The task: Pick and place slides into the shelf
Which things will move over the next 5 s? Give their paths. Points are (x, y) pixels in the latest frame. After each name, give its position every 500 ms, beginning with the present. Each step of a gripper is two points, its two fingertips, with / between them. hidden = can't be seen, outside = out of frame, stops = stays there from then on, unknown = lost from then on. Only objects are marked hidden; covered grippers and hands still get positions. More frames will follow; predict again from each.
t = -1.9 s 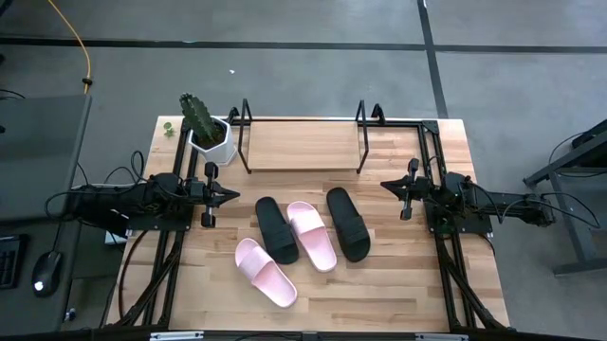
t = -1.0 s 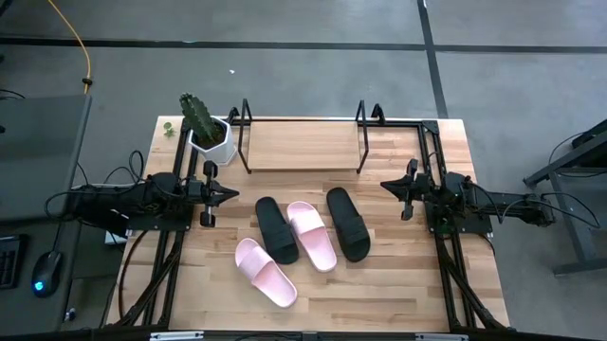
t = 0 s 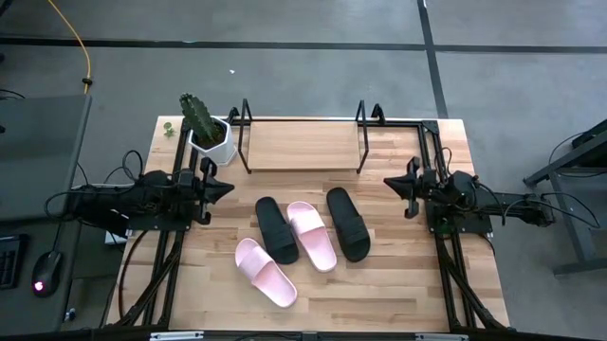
robot's left gripper: (234, 188)/(234, 188) (218, 172)/(218, 172) (211, 156)/(211, 156) (221, 140)/(221, 140) (232, 143)/(232, 143) (232, 147)/(232, 147) (232, 148)/(232, 148) stops
robot's right gripper: (383, 180)/(383, 180) (402, 170)/(402, 169) (429, 156)/(429, 156) (421, 140)/(421, 140) (398, 138)/(398, 138) (365, 173)/(365, 173) (357, 204)/(357, 204) (356, 228)/(356, 228) (354, 252)/(354, 252) (356, 267)/(356, 267) (355, 261)/(355, 261)

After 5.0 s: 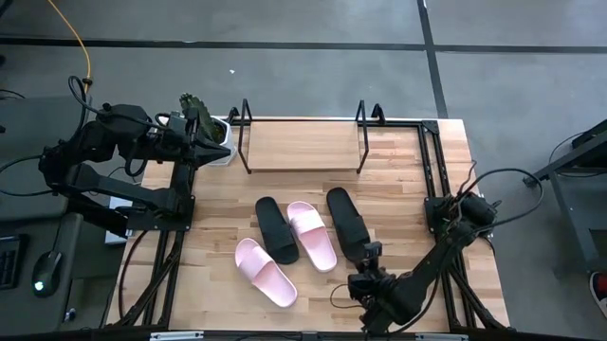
black slide sandal: (348, 224) (348, 224) (348, 224) (347, 223) (346, 220) (346, 219) (350, 211) (349, 211) (348, 198) (347, 182) (346, 166)
robot's right gripper: (355, 261)/(355, 261) (364, 249)/(364, 244) (358, 241)/(359, 233) (353, 235)/(353, 226) (352, 231)/(353, 225) (353, 227)/(353, 227) (357, 217)/(357, 217) (356, 211)/(356, 211) (355, 197)/(355, 196) (354, 171)/(354, 171) (350, 155)/(350, 155)

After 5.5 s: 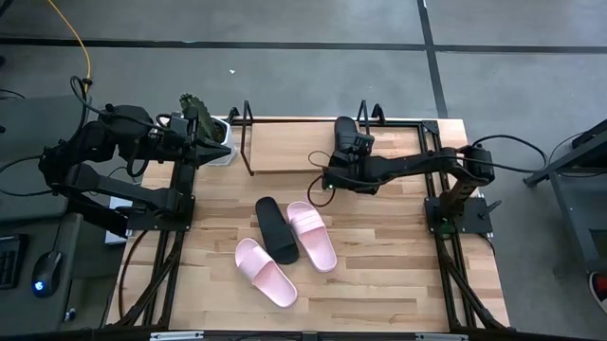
robot's left gripper: (232, 151)/(232, 151) (232, 151)/(232, 151) (232, 153)/(232, 153) (232, 153)/(232, 153) (231, 153)/(231, 153) (231, 154)/(231, 154) (231, 154)/(231, 154) (231, 155)/(231, 155) (230, 157)/(230, 157) (232, 162)/(232, 162) (242, 184)/(242, 184)
robot's right gripper: (352, 146)/(352, 146) (350, 149)/(350, 149) (352, 148)/(352, 148) (351, 150)/(351, 150) (350, 156)/(351, 153) (351, 164)/(352, 158) (352, 167)/(353, 159) (346, 175)/(347, 167) (328, 201)/(328, 193) (320, 221)/(319, 212) (319, 222)/(318, 213)

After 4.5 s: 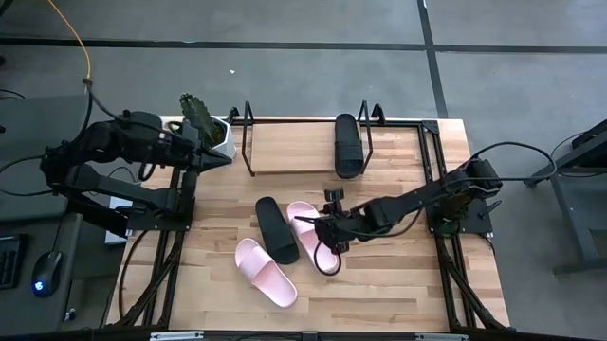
robot's left gripper: (232, 162)/(232, 162) (242, 184)/(242, 184) (249, 200)/(249, 200) (255, 206)/(255, 212) (259, 216)/(259, 223) (267, 225)/(268, 232) (272, 233)/(272, 239) (272, 234)/(271, 240) stops
robot's right gripper: (320, 221)/(319, 212) (319, 222)/(318, 213) (318, 232)/(316, 223) (317, 235)/(315, 227) stops

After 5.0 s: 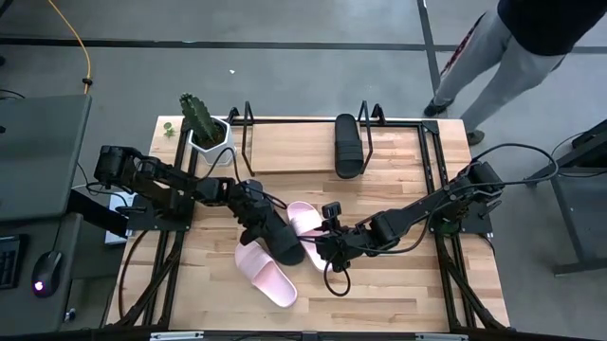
black slide sandal: (279, 234) (281, 235) (283, 236) (286, 233) (290, 231) (294, 228) (297, 226) (297, 225) (302, 224) (303, 223) (299, 238)
robot's left gripper: (272, 239)/(272, 239) (275, 240)/(275, 240) (277, 241)/(277, 241) (280, 238)/(280, 238) (282, 236)/(282, 236) (286, 234)/(286, 234) (289, 231)/(289, 231) (288, 230)/(288, 230) (291, 229)/(291, 229) (291, 228)/(291, 228) (288, 242)/(288, 242)
robot's right gripper: (317, 239)/(315, 230) (317, 239)/(315, 230) (321, 237)/(319, 228) (321, 236)/(319, 228) (322, 236)/(320, 228) (321, 245)/(319, 238) (323, 252)/(321, 245) (323, 259)/(319, 248) (326, 265)/(323, 254) (326, 265)/(323, 255) (323, 268)/(319, 258)

